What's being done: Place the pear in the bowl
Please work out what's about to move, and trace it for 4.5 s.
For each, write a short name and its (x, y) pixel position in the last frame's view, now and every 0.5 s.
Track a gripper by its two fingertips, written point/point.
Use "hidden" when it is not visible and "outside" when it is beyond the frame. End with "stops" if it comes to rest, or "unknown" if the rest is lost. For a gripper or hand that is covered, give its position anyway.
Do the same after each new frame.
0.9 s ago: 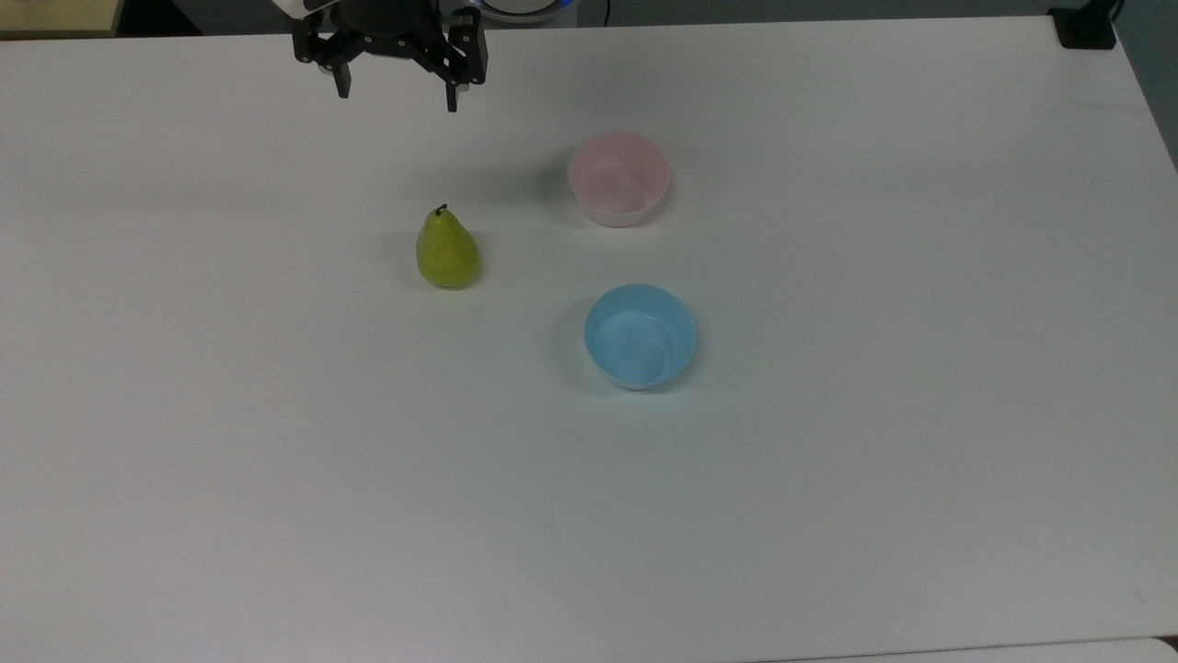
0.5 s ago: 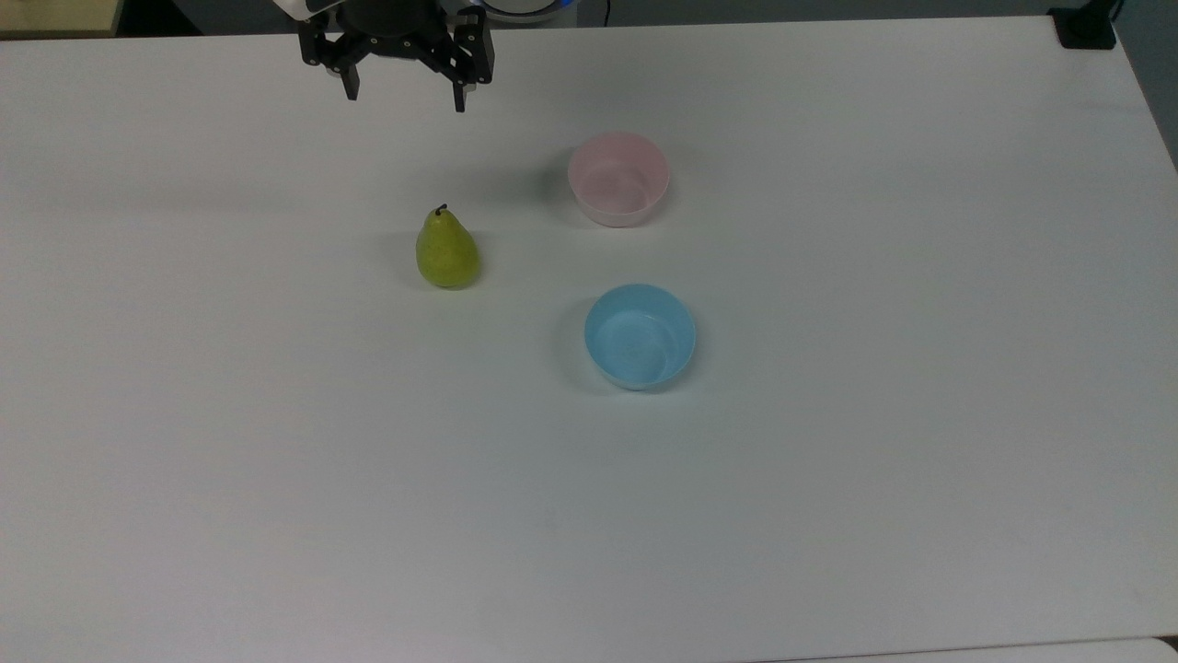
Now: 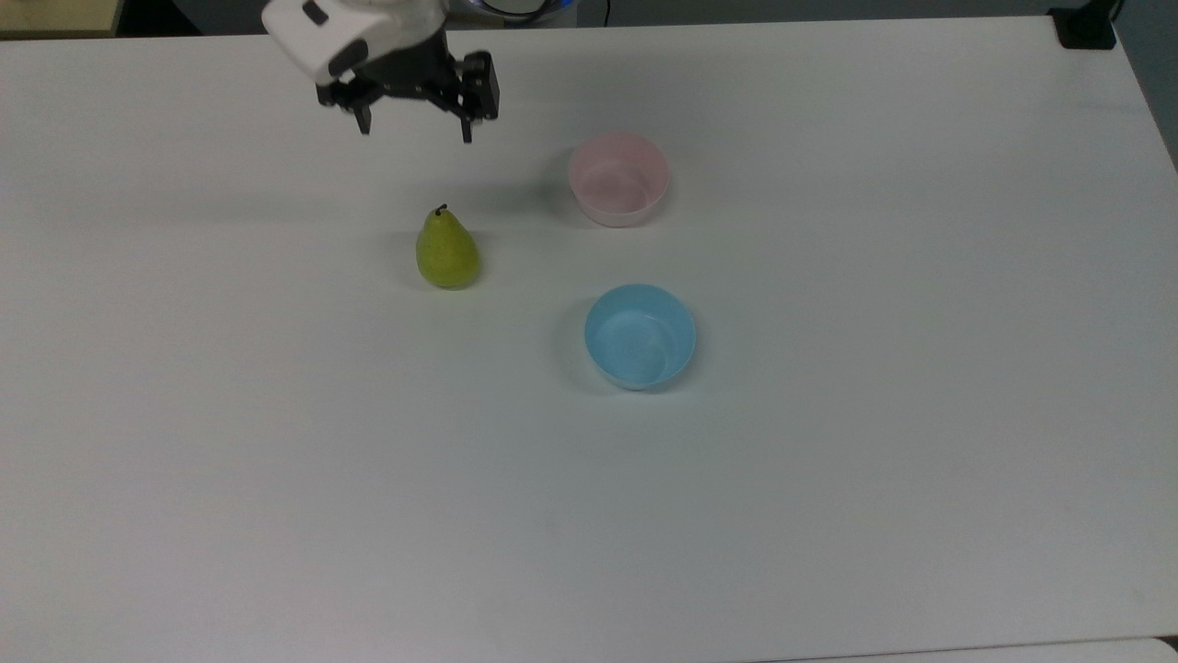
green pear: (447, 250) (447, 250) (447, 250) (451, 250) (448, 232) (529, 181) (604, 163) (617, 172) stops
gripper: (375, 124)/(465, 132) (380, 177)/(463, 183) (414, 220)/(492, 221) (427, 238)/(487, 237) (423, 235)/(474, 235) (494, 161)/(548, 157) (601, 154)/(649, 143) (597, 168)/(652, 154) (589, 167)/(661, 151) (440, 134)/(531, 135)

